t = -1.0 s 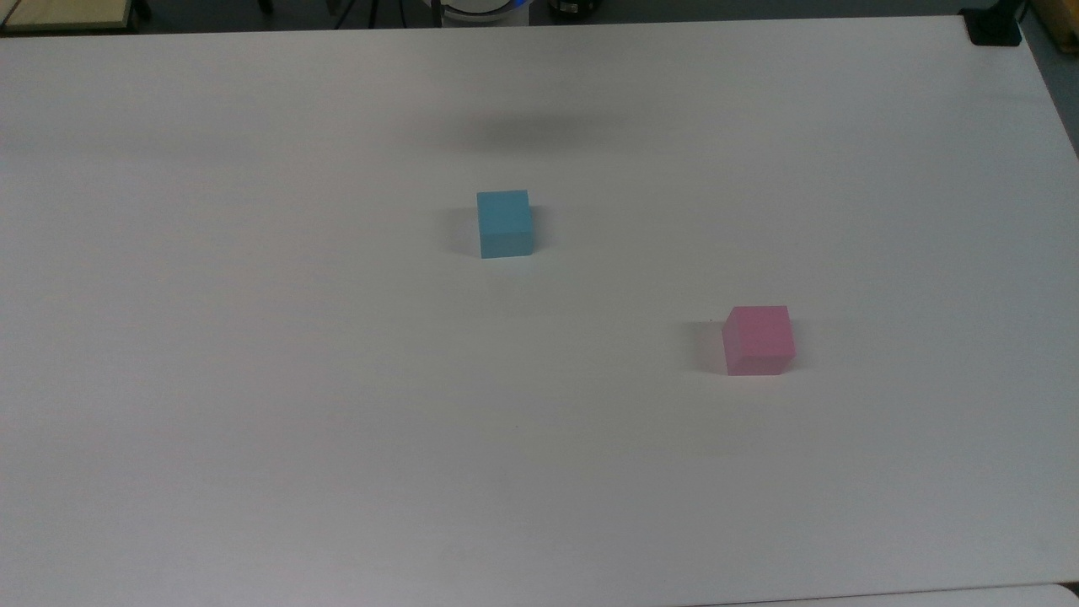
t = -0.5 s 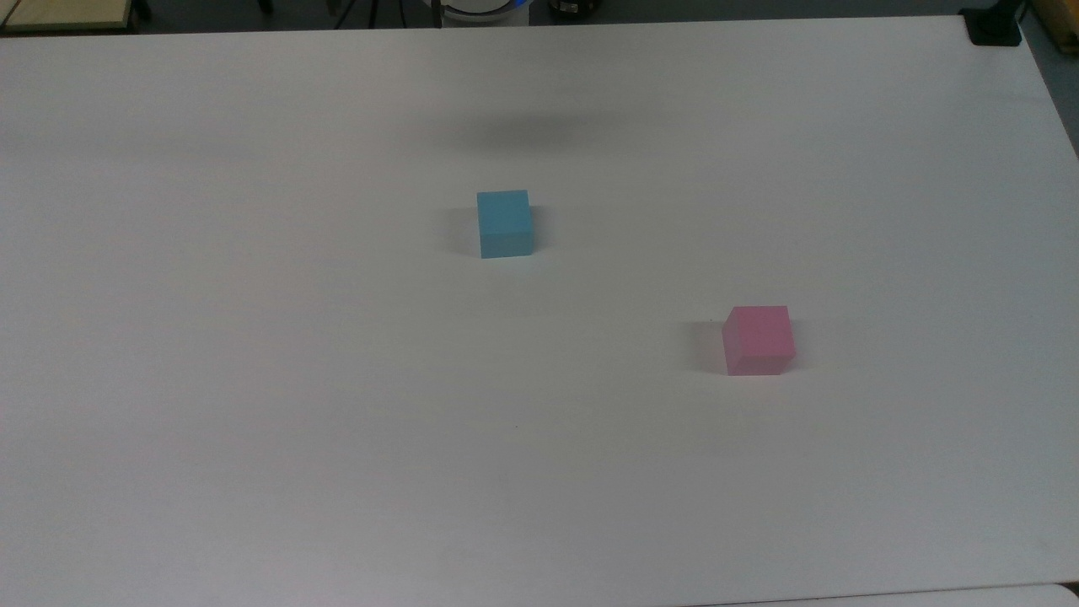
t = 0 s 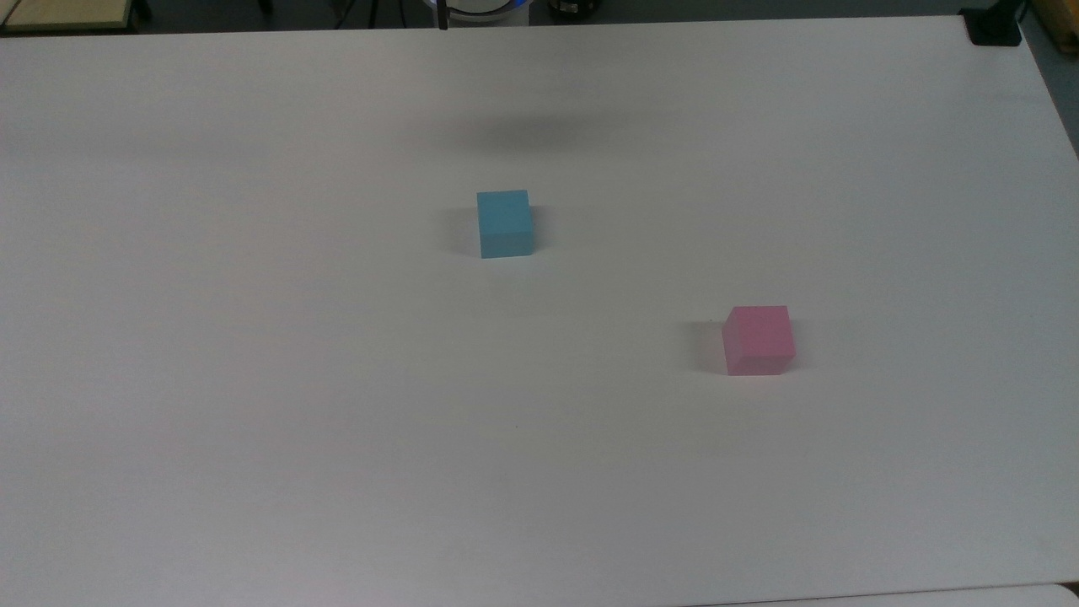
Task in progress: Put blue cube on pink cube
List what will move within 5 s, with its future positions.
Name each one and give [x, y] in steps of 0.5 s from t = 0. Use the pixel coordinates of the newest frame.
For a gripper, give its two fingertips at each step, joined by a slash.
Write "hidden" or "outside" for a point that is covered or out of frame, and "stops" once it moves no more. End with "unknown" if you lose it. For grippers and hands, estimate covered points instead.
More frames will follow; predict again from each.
blue cube: [504, 224] [504, 224] [504, 224] [503, 224] [501, 224] [502, 220] [502, 218] [506, 217] [511, 207] [518, 152] [567, 101]
gripper: [345, 12]/[440, 21] [436, 37]/[528, 38] [470, 149]/[551, 148] [483, 208]/[555, 205] [473, 216]/[543, 212] [475, 216]/[546, 213] [475, 213]/[546, 210] [475, 216]/[540, 210] [484, 217]/[530, 212] [482, 155]/[535, 152] [499, 74]/[561, 70]

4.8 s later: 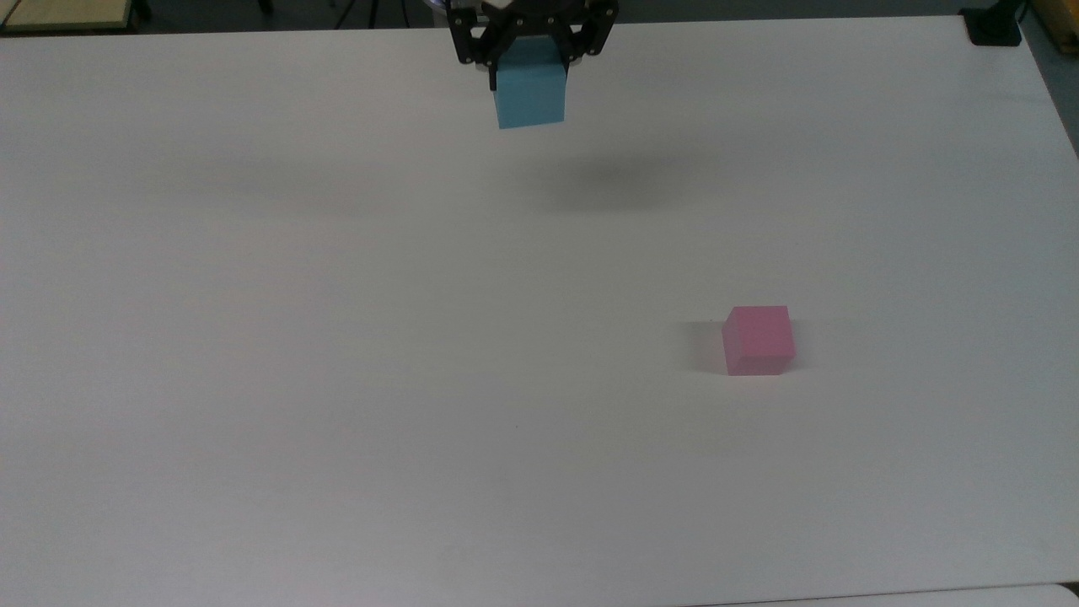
blue cube: [529, 83] [619, 126] [704, 175] [748, 249] [758, 289] [766, 300] [774, 306] [774, 315] stops
gripper: [494, 85]/[554, 81] [544, 91]/[606, 86] [672, 175]/[731, 172] [719, 251]/[774, 248] [728, 283]/[783, 282] [734, 301]/[787, 300] [751, 301]/[805, 299] [741, 303]/[810, 302] [753, 265]/[841, 262] [547, 90]/[647, 92] outside/[450, 2]

